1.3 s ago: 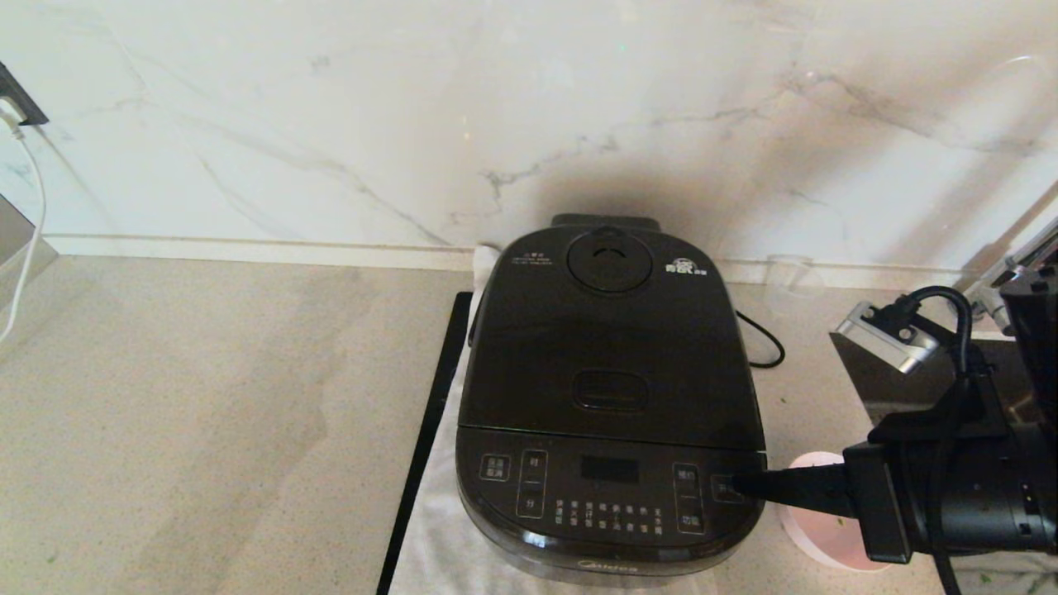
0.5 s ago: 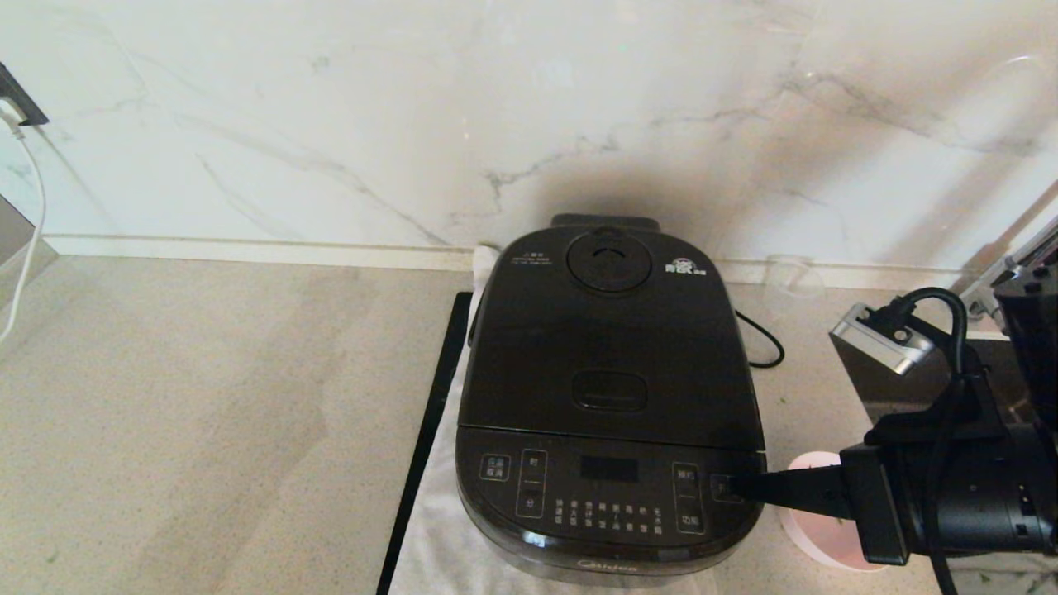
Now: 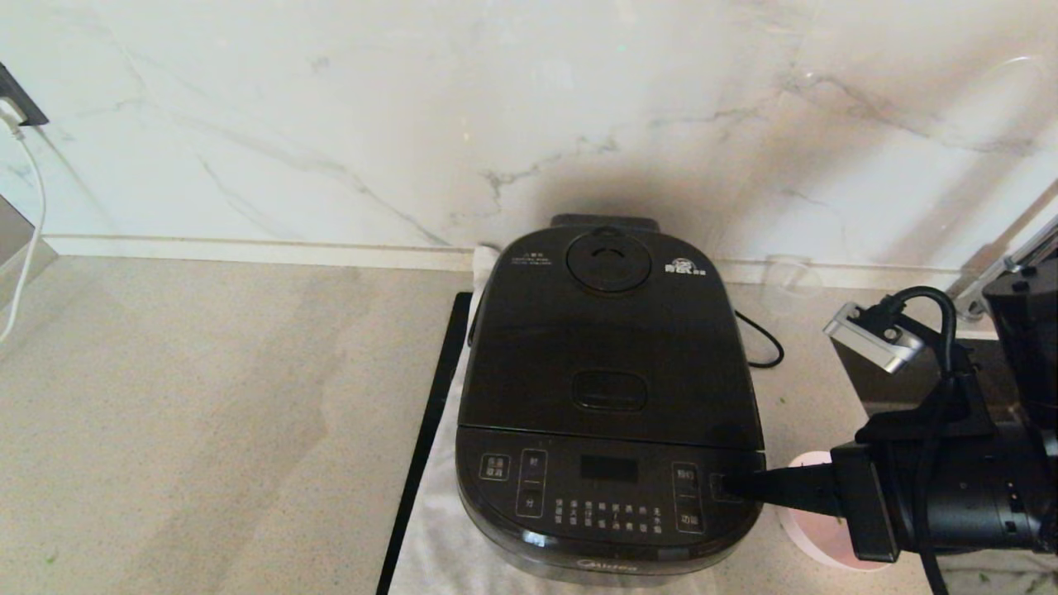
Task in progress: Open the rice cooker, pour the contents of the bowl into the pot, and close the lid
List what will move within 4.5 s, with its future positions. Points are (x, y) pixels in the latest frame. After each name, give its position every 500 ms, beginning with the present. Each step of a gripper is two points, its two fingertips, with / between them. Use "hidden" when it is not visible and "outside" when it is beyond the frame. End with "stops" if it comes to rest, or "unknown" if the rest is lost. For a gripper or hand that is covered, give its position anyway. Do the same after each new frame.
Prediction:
robot's right gripper: (733, 474)/(734, 474) (732, 474)/(733, 474) (728, 468)/(729, 468) (733, 462)/(734, 462) (775, 409)/(776, 409) (992, 287)/(993, 288) outside outside outside outside

